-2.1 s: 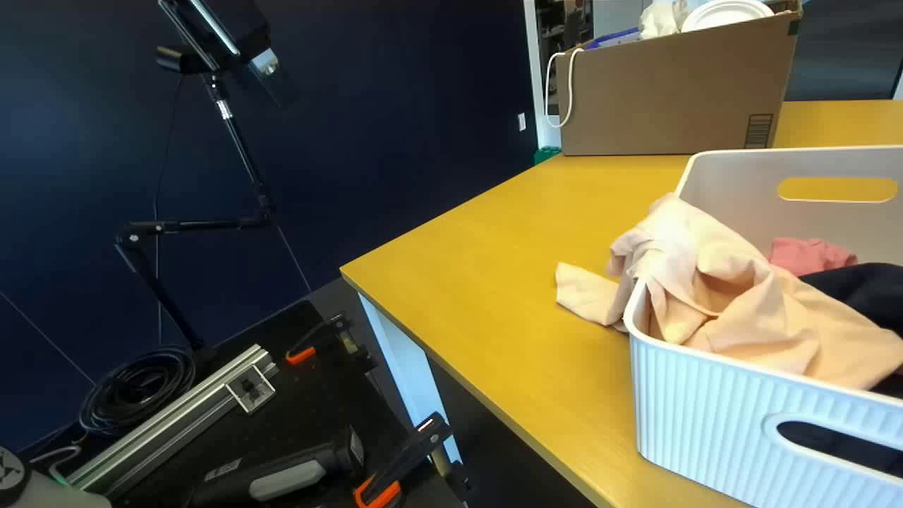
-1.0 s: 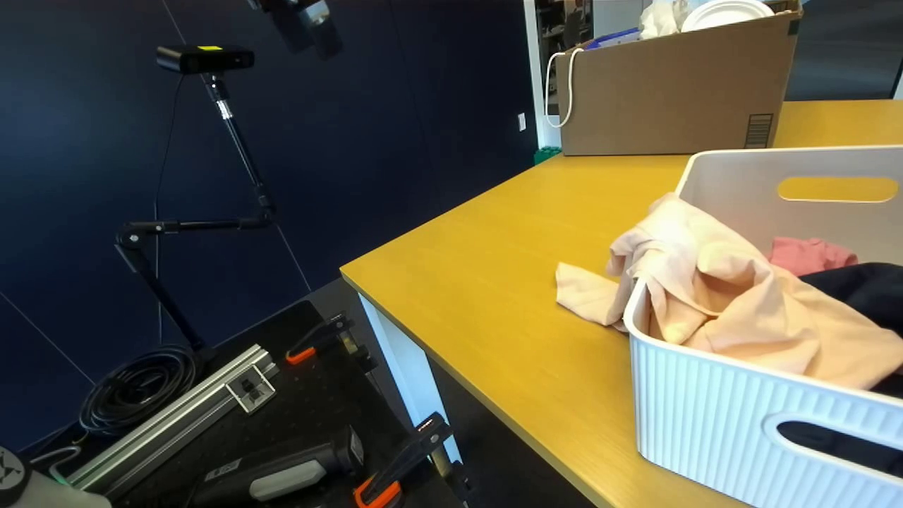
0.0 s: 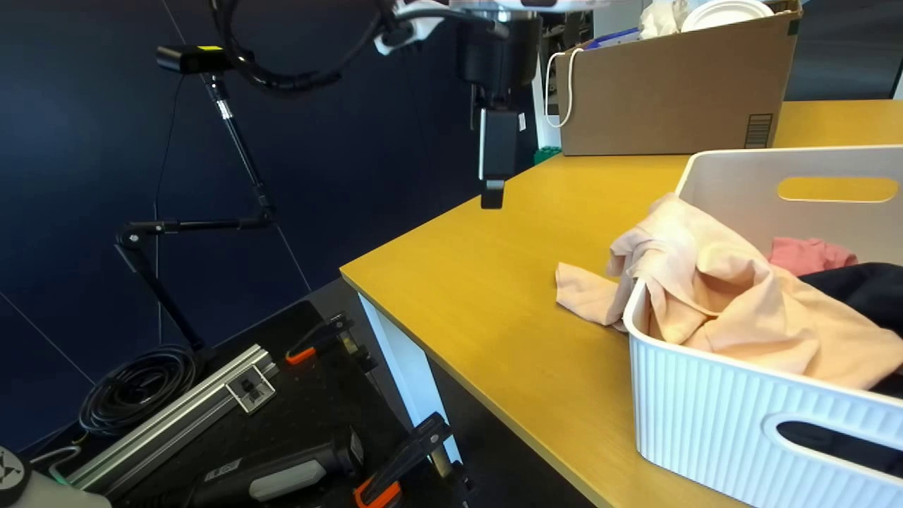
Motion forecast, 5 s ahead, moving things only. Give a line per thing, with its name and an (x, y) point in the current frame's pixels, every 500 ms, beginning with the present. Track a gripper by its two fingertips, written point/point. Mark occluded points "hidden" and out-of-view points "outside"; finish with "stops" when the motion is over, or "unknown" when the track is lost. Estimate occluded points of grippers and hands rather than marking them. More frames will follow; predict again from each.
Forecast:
pale peach T-shirt: (722, 296) (722, 296) (722, 296) (722, 296) (722, 296) (723, 296) (723, 296) (724, 296) (718, 291) (700, 280) (674, 270)
gripper: (493, 207)/(486, 174) (559, 247)/(554, 210) (572, 258)/(570, 224) (581, 283)/(581, 250) (574, 290)/(575, 258) (570, 319)/(572, 283) (590, 325)/(591, 299) (574, 300)/(574, 297) (524, 270)/(524, 268) (499, 245)/(499, 243) (465, 227)/(464, 225)

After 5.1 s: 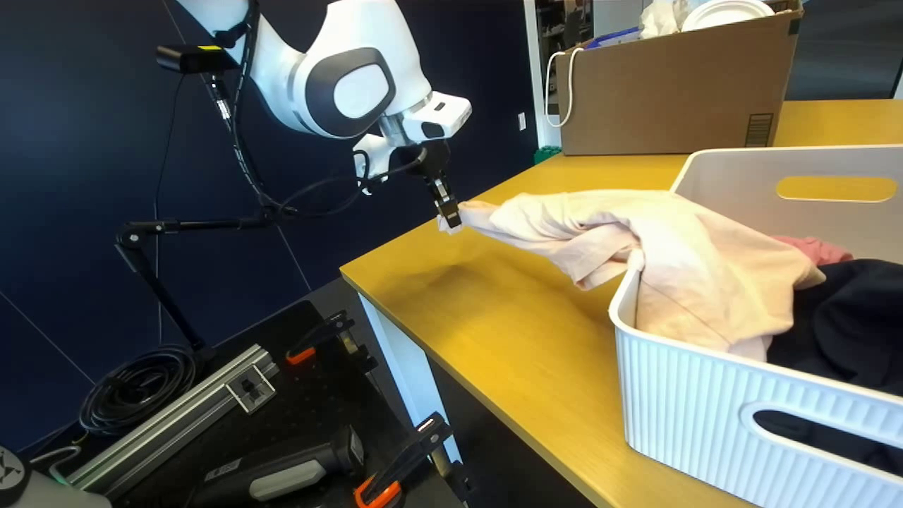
pale peach T-shirt: (667, 267) (658, 246) (648, 225) (637, 201) (621, 163) (493, 134) (405, 130) (440, 176) (417, 185) (402, 169) (466, 199)
gripper: (455, 223)/(454, 222) (448, 183)/(446, 181) (473, 113)/(471, 112) outside outside outside outside outside (329, 18)/(327, 19) outside (440, 33)/(437, 32)

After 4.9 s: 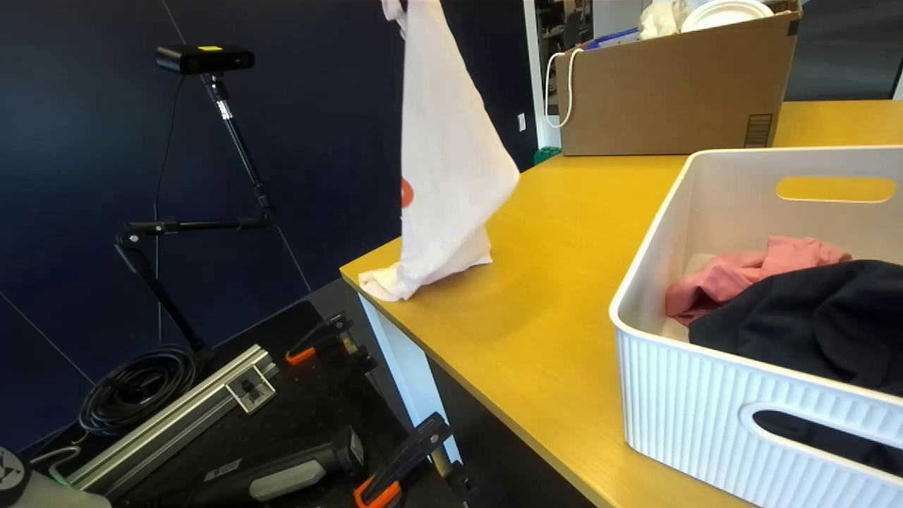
pale peach T-shirt: (444, 172) (500, 254) (502, 298) stops
gripper: (413, 3)/(410, 3) (482, 103)/(464, 96) (456, 133)/(421, 120) (464, 207)/(420, 195) (486, 252)/(432, 258) (486, 263)/(431, 274) (484, 255)/(431, 270) (507, 249)/(455, 271) (490, 248)/(444, 271) (469, 266)/(423, 287) (475, 271)/(428, 291)

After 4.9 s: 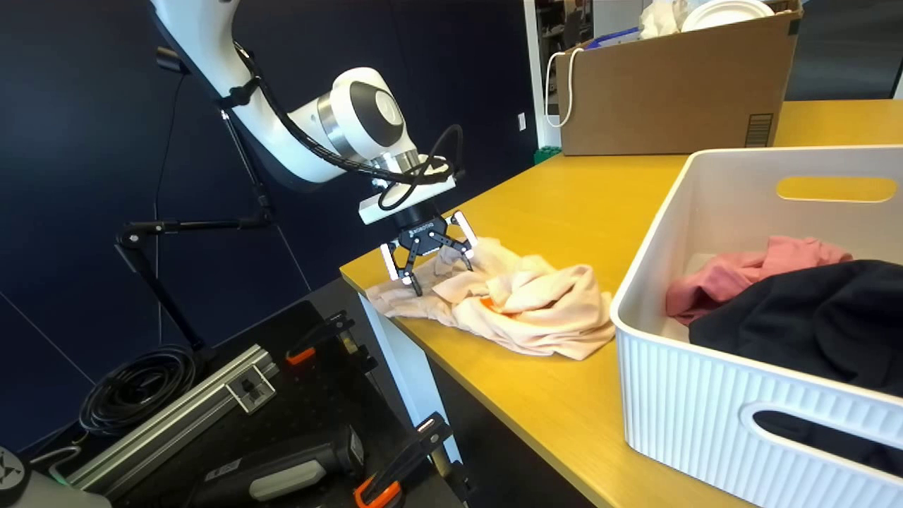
pale peach T-shirt: (502, 298) (503, 298) (503, 298) (506, 294) (511, 285) (517, 278) (523, 279) stops
gripper: (469, 271)/(422, 291) (487, 272)/(444, 290) (476, 283)/(461, 290) (475, 272)/(474, 272) (527, 201)/(526, 202) (575, 151)/(573, 153) (619, 169)/(617, 170) (617, 161)/(595, 179) (571, 165)/(522, 194) (543, 191)/(492, 209) (557, 236)/(508, 246)

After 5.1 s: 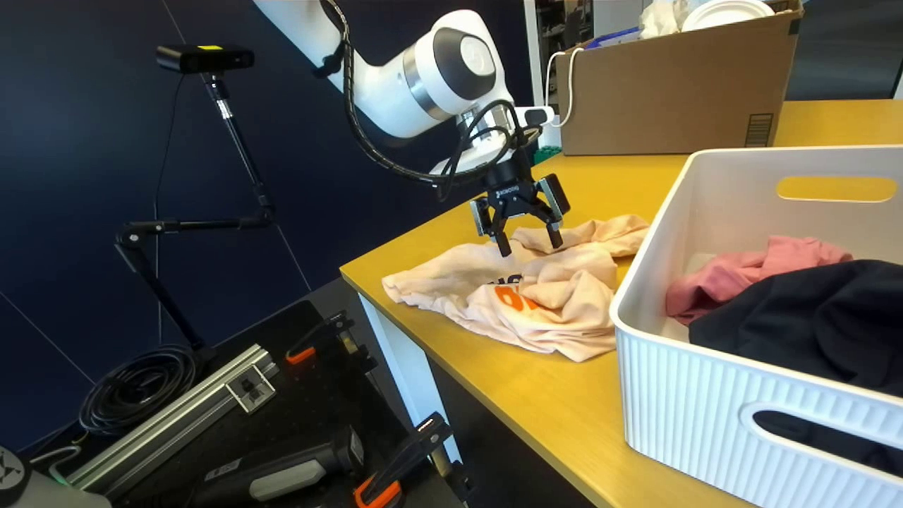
pale peach T-shirt: (522, 285) (522, 285) (522, 285) (522, 285) (522, 285) (524, 286) (524, 284) (515, 275) (504, 261) stops
gripper: (557, 245)/(509, 253) (557, 260)/(512, 264) (539, 267)/(498, 269) (557, 265)/(516, 265) (565, 274)/(525, 273) (560, 281)/(537, 280) (544, 276)/(541, 276) (527, 252)/(524, 253) (511, 230)/(508, 230) (514, 235)/(495, 241) (521, 224)/(479, 237)

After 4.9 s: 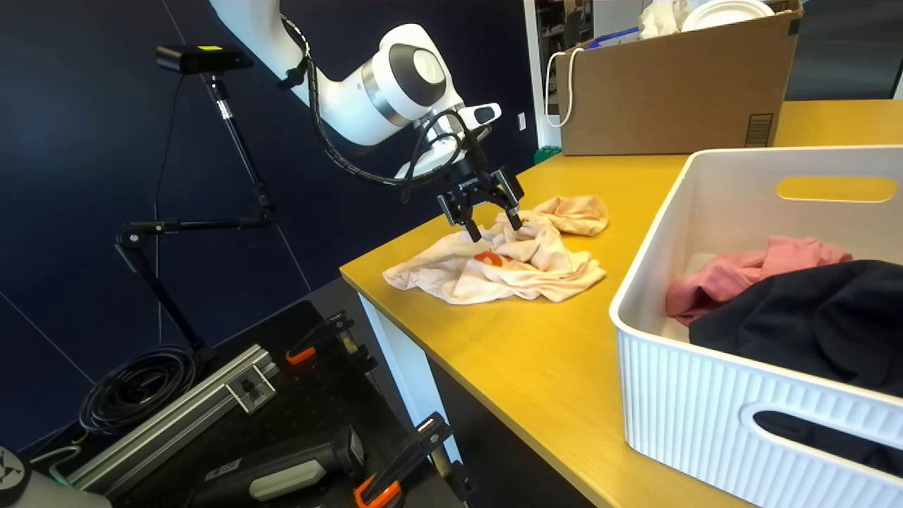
gripper: (517, 227)/(480, 238) (520, 226)/(473, 241) (499, 223)/(448, 235) (512, 231)/(461, 244) (525, 234)/(480, 255) (531, 228)/(491, 252) (534, 231)/(496, 255) (528, 248)/(506, 263) (519, 256)/(516, 258) (521, 238)/(517, 240) (523, 225)/(511, 232)

